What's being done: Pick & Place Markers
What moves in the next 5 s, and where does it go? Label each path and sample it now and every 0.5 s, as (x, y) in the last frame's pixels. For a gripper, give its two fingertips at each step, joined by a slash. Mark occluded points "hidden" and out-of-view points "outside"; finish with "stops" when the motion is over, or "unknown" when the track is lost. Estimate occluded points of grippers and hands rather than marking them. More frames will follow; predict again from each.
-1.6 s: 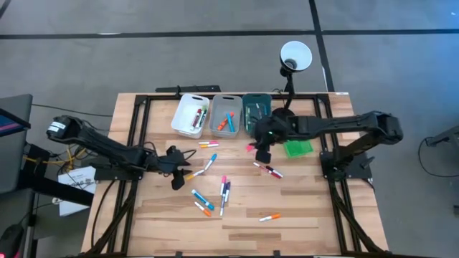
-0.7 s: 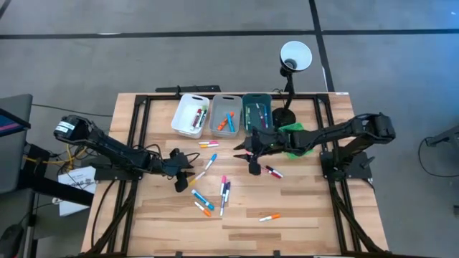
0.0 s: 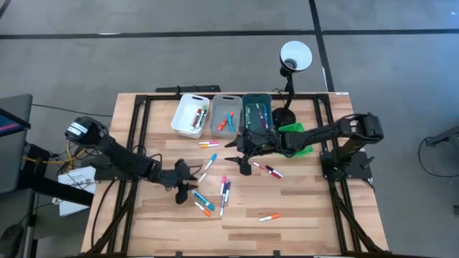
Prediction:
thick blue marker: (203, 199) (203, 199) (203, 200) (202, 189) (200, 160) (196, 115) (193, 114) (191, 113) (186, 114) stops
robot's left gripper: (198, 181)/(198, 188) (199, 192)/(198, 199) (197, 194)/(195, 201) (197, 195)/(196, 199) (200, 168)/(200, 172) (191, 121)/(193, 123) (187, 120)/(190, 122) (187, 120)/(190, 122) (190, 117)/(195, 120) (205, 149)/(205, 155) (199, 179)/(197, 185)
robot's right gripper: (225, 159)/(225, 148) (224, 159)/(224, 148) (224, 159)/(224, 148) (224, 159)/(224, 148) (224, 159)/(224, 148) (224, 159)/(224, 148) (224, 159)/(224, 148) (224, 159)/(224, 148) (225, 159)/(224, 148) (229, 172)/(228, 161) (229, 175)/(227, 164)

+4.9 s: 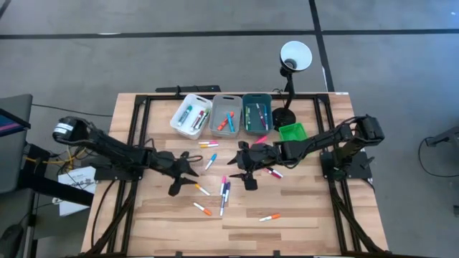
white marker with yellow cap: (202, 189) (202, 188) (202, 187) (202, 178) (204, 172) (205, 170) (211, 168) hidden hidden hidden hidden
robot's left gripper: (199, 177)/(197, 183) (199, 185)/(197, 191) (199, 186)/(199, 187) (203, 176)/(203, 178) (204, 171)/(204, 173) (204, 169)/(204, 171) (204, 166)/(204, 170) (204, 164)/(204, 170) (204, 164)/(204, 170) (204, 164)/(204, 169) (200, 188)/(198, 193)
robot's right gripper: (229, 176)/(228, 165) (227, 170)/(226, 159) (221, 170)/(220, 159) (211, 177)/(210, 167) (209, 177)/(208, 167) (209, 172)/(209, 169) (212, 171)/(212, 169) (255, 146)/(256, 143) (299, 146)/(301, 145) (298, 149)/(302, 148) (295, 148)/(303, 143)

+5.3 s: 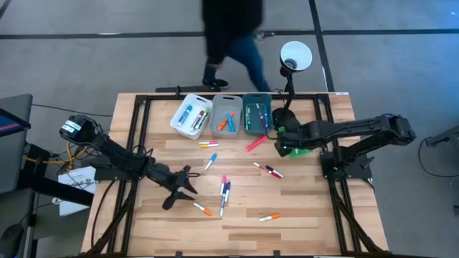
white marker with orange cap: (202, 209) (202, 209) (205, 205) (210, 190) (217, 180) (218, 176) (220, 174) (230, 159) (242, 146) (258, 132) (287, 113)
robot's left gripper: (197, 195)/(195, 200) (202, 201)/(198, 210) (203, 202)/(201, 207) (209, 190)/(209, 193) (213, 177)/(212, 179) (213, 175)/(213, 177) (213, 170)/(213, 175) (212, 160)/(213, 166) (210, 154)/(211, 161) (200, 143)/(201, 150) (192, 137)/(193, 143)
robot's right gripper: (287, 140)/(296, 135) (259, 143)/(265, 136) (250, 149)/(256, 142) (229, 177)/(230, 168) (217, 181)/(218, 174) (217, 180)/(217, 177) (219, 179)/(219, 177) (231, 161)/(231, 159) (235, 158)/(235, 156) (262, 130)/(263, 128) (298, 109)/(300, 108)

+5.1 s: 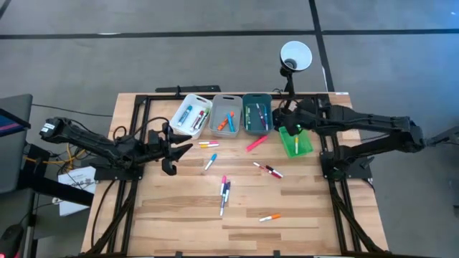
white marker with orange cap: (293, 110) (295, 130) (297, 136) hidden hidden hidden hidden (301, 140) stops
robot's left gripper: (192, 137)/(193, 143) (192, 137)/(193, 143) (192, 137)/(193, 143) (192, 137)/(193, 143) (192, 137)/(193, 143) (192, 137)/(193, 143) (191, 134)/(192, 141) (195, 126)/(197, 131) (211, 135)/(212, 138) stops
robot's right gripper: (300, 113)/(302, 112) (302, 134)/(304, 133) (299, 138)/(305, 135) (298, 139)/(306, 134) (298, 139)/(305, 135) (293, 138)/(300, 134) (273, 165)/(276, 159) (269, 175)/(271, 169) (261, 168)/(264, 163) (257, 169)/(259, 164) (255, 164)/(257, 161)

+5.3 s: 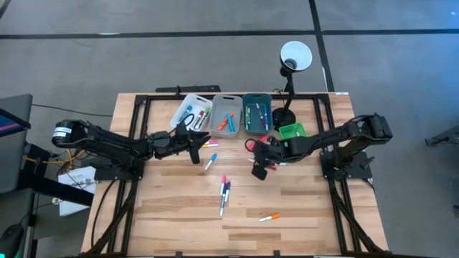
thin red marker: (263, 164) (263, 163) (263, 163) (256, 145) (256, 120) (257, 114) stops
robot's left gripper: (209, 134)/(211, 137) (209, 134)/(211, 137) (209, 134)/(211, 137) (209, 134)/(211, 137) (209, 134)/(211, 137) (209, 134)/(211, 137) (209, 134)/(211, 137) (211, 139)/(212, 142) (214, 164)/(215, 168) (212, 159)/(215, 166) (212, 160)/(214, 165)
robot's right gripper: (255, 160)/(255, 159) (257, 163)/(259, 159) (257, 162)/(258, 161) (251, 148)/(251, 147) (254, 108)/(254, 107) (254, 111)/(255, 111) (254, 112)/(256, 111) (250, 109)/(253, 108) (251, 121)/(252, 118) (250, 131)/(251, 128) (249, 131)/(251, 128)

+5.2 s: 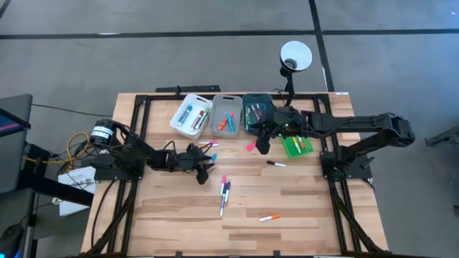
white marker with blue cap: (211, 162) (209, 165) (208, 162) (212, 164) (217, 166) (219, 166) (222, 164) (238, 152) (275, 140) hidden hidden
robot's left gripper: (212, 159)/(215, 165) (206, 162)/(209, 167) (205, 164)/(205, 165) (212, 166)/(212, 167) (216, 166)/(217, 168) stops
robot's right gripper: (248, 131)/(249, 127) (243, 137)/(245, 133) (230, 164)/(230, 156) (222, 170)/(222, 163) (220, 170)/(220, 163) (220, 168)/(220, 164) (221, 170)/(221, 167) (239, 157)/(240, 155) (282, 138)/(284, 136) (294, 146)/(296, 145) (297, 146)/(299, 145)

